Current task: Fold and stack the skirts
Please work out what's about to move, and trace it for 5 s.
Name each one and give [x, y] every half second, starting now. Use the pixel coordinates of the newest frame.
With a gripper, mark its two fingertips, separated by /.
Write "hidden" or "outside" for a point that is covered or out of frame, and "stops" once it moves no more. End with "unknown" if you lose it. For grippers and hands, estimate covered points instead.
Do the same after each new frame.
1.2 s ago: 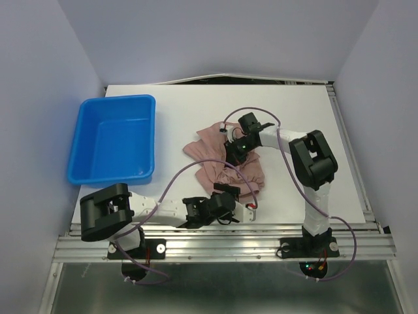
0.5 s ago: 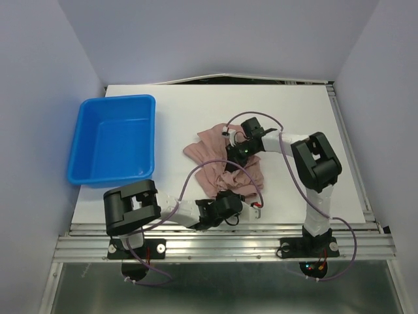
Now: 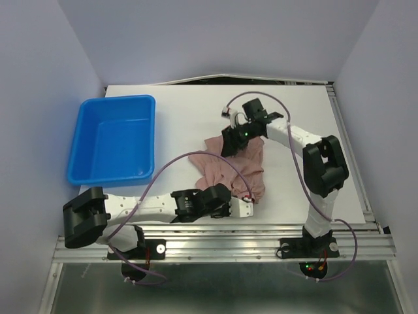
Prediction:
pink skirt: [231, 169] [233, 178] [232, 192] [230, 190] [229, 187] [233, 183] [234, 183] [232, 181] [231, 175] stops
robot's left gripper: [228, 202]/[228, 202] [231, 200]/[231, 200] [226, 175]/[226, 175] [222, 170]/[222, 170] [223, 173]/[223, 173] [225, 169]/[225, 169] [220, 162]/[228, 169] [217, 158]/[223, 161] [214, 158]/[219, 160] [201, 125]/[213, 131] [174, 101]/[194, 107]
robot's right gripper: [221, 156]/[228, 151] [229, 150]/[231, 149] [226, 175]/[226, 175] [226, 175]/[226, 175] [226, 171]/[227, 171] [249, 145]/[256, 143] [250, 140]/[256, 135] [236, 171]/[237, 170] [240, 168]/[240, 168] [238, 156]/[243, 155] [226, 166]/[235, 162]

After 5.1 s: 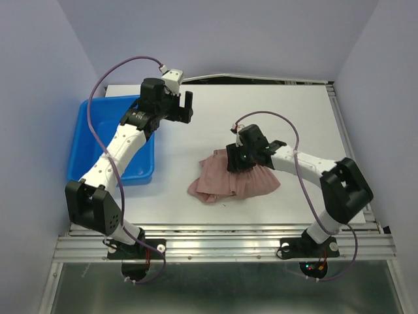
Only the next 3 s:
pink skirt: [233, 176] [256, 152] [290, 129] [298, 113] [306, 110] stops
robot's left gripper: [172, 107]/[192, 112] [169, 117]/[189, 123] [174, 125]/[192, 133] [171, 127]/[189, 134] [171, 121]/[189, 129] [170, 109]/[189, 116] [168, 126]/[186, 135]
robot's right gripper: [229, 168]/[239, 164] [236, 152]/[254, 148] [290, 122]/[309, 119] [297, 112]/[315, 107] [304, 93]/[323, 88] [301, 81]/[321, 75] [267, 147]/[283, 144]

